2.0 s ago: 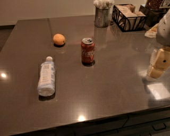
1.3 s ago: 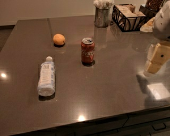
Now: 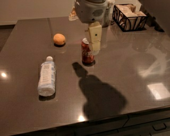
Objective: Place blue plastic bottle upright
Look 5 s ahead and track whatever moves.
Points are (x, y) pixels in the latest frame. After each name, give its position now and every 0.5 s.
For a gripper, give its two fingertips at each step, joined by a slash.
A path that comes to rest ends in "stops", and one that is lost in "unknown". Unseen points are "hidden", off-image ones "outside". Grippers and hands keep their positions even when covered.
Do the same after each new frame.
clear plastic water bottle with blue label: (47, 77) (47, 77) (47, 77) (47, 77) (47, 77) (47, 77) (47, 77) (46, 77) (44, 77) (45, 71) (46, 64)
robot gripper: (70, 19)/(95, 53) (51, 27)/(83, 56) (38, 39)/(76, 59) (35, 49)/(75, 64) (31, 59)/(73, 68) (28, 66)/(71, 72) (26, 68)/(69, 73) (31, 70)/(61, 74) (36, 72)/(54, 75) (37, 67)/(55, 70) (37, 60)/(56, 65)

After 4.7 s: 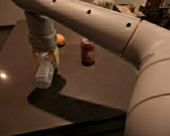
clear plastic water bottle with blue label: (45, 68) (46, 63) (50, 63) (57, 68) (65, 70) (68, 59) (72, 50) (74, 43) (74, 42) (72, 38) (71, 36)
robot gripper: (37, 64)/(56, 68) (37, 58)/(57, 63) (41, 58)/(60, 64) (48, 61)/(66, 68) (56, 63)/(74, 71) (61, 54)/(76, 61) (64, 45)/(78, 52) (66, 39)/(79, 45) (67, 38)/(79, 44) (65, 34)/(77, 39) (64, 32)/(75, 36)

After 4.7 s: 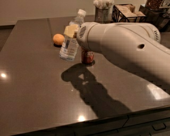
clear plastic water bottle with blue label: (72, 37) (71, 35) (70, 34) (69, 33) (70, 35) (71, 38) (71, 42) (72, 47) (72, 53) (72, 55) (73, 58)
robot gripper: (64, 33)/(76, 38) (63, 31)/(75, 35) (62, 29)/(73, 32) (62, 29)/(73, 30) (62, 33)/(74, 31) (63, 38)/(74, 35) (65, 44)/(76, 39) (66, 51)/(77, 44) (66, 57)/(76, 49) (66, 60)/(76, 52) (66, 64)/(77, 54)

